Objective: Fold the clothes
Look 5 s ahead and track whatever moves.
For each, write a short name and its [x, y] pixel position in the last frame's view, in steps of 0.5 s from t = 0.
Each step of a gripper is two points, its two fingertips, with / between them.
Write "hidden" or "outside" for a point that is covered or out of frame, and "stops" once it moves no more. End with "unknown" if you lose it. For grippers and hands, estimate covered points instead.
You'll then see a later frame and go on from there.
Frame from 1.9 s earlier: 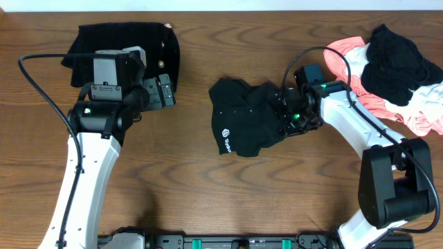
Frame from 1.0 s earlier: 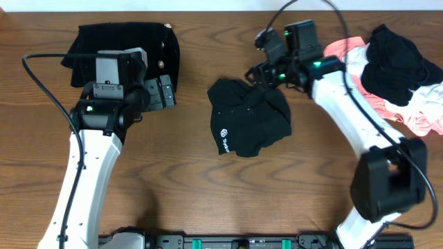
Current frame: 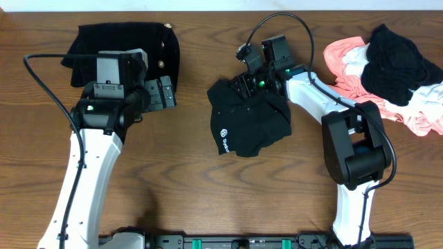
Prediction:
black shirt with white logo: [249, 117] [249, 117] [251, 110] [255, 101] stops
robot's left gripper: [137, 94]/[172, 88] [137, 94]/[172, 88] [137, 94]/[172, 88] [137, 94]/[172, 88] [137, 94]/[172, 89] [137, 94]/[172, 89] [137, 93]/[172, 88] [137, 93]/[172, 88] [168, 93]/[201, 98] [241, 101]/[268, 122] [261, 106]/[284, 128]
robot's right gripper: [230, 85]/[242, 77] [229, 90]/[236, 85] [246, 76]/[246, 76] [264, 63]/[264, 63] [283, 83]/[296, 84] [279, 65]/[287, 65] [261, 104]/[261, 104] [260, 103]/[263, 103] [285, 68]/[313, 73] [316, 67]/[344, 74] [330, 65]/[359, 74]

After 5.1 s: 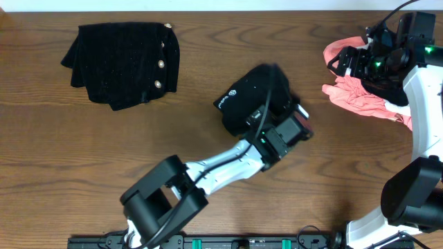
black shirt with white logo: [258, 101] [248, 98] [238, 95] [233, 95] [234, 97] [233, 95] [234, 95] [234, 95] [218, 81] [192, 57] [164, 37]
robot's left gripper: [264, 110]/[286, 133] [276, 123]/[292, 148] [235, 110]/[261, 125] [229, 109]/[256, 107] [235, 116]/[262, 128] [237, 104]/[261, 123] [235, 102]/[256, 123] [243, 112]/[244, 114] [236, 90]/[237, 92] [211, 50]/[212, 52] [154, 25]/[155, 27]

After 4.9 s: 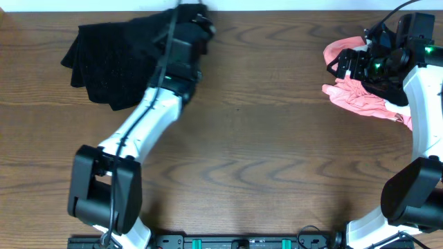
black shirt with white logo: [170, 38] [140, 35] [122, 34] [124, 36] [123, 40] [121, 45] [120, 48] [120, 49] [120, 51] [120, 52] [123, 58]
robot's left gripper: [164, 27]/[166, 28] [119, 19]/[121, 21] [107, 18]/[109, 20] [107, 19]/[109, 21] [98, 19]/[100, 21] [105, 34]/[106, 35] [105, 54]/[125, 72] [92, 54]/[122, 66] [110, 18]/[115, 18] [135, 30]/[138, 30] [152, 73]/[155, 73]
robot's right gripper: [330, 67]/[358, 76] [329, 65]/[358, 74] [327, 63]/[355, 71] [327, 61]/[355, 69] [326, 61]/[354, 69] [327, 58]/[355, 65] [327, 55]/[356, 62] [327, 55]/[355, 62] [313, 56]/[341, 61] stops

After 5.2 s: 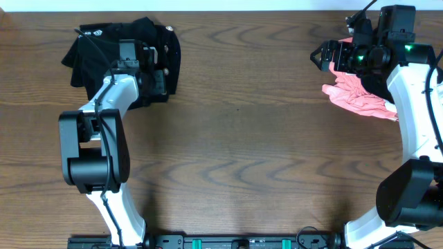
robot's left gripper: [156, 85]/[159, 85] [141, 66]/[153, 66] [116, 25]/[129, 24] [109, 55]/[120, 53] [109, 56]/[120, 53] [110, 20]/[122, 18] [135, 44]/[146, 43] [138, 39]/[149, 38] [95, 25]/[115, 22] [79, 54]/[117, 48] [82, 73]/[124, 66]
robot's right gripper: [313, 56]/[341, 60] [313, 56]/[341, 61] [313, 57]/[341, 62] [313, 57]/[341, 62] [313, 57]/[341, 62] [311, 58]/[340, 62] [308, 59]/[337, 63] [309, 56]/[338, 60] [310, 48]/[340, 49] [321, 47]/[355, 41] [354, 55]/[401, 47]

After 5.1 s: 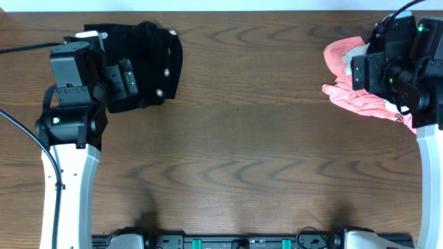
robot's left gripper: [83, 76]/[125, 69] [84, 76]/[125, 70] [84, 76]/[125, 70] [84, 76]/[125, 70] [84, 76]/[125, 70] [84, 76]/[125, 70] [84, 76]/[125, 70] [84, 76]/[125, 70] [84, 76]/[125, 70] [84, 76]/[125, 70] [86, 92]/[129, 86]
robot's right gripper: [353, 65]/[399, 57] [351, 78]/[396, 70] [364, 84]/[413, 76] [373, 80]/[430, 77] [337, 120]/[383, 114] [336, 129]/[378, 128] [329, 136]/[369, 135] stops

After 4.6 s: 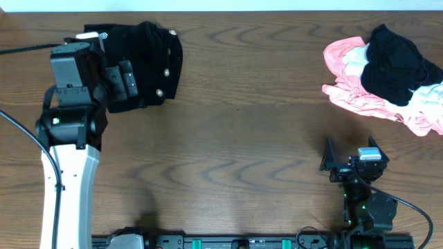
robot's left gripper: [83, 78]/[125, 71] [93, 98]/[136, 93] [110, 136]/[148, 132] [112, 142]/[150, 139] [116, 139]/[153, 136] [121, 139]/[156, 137] stops

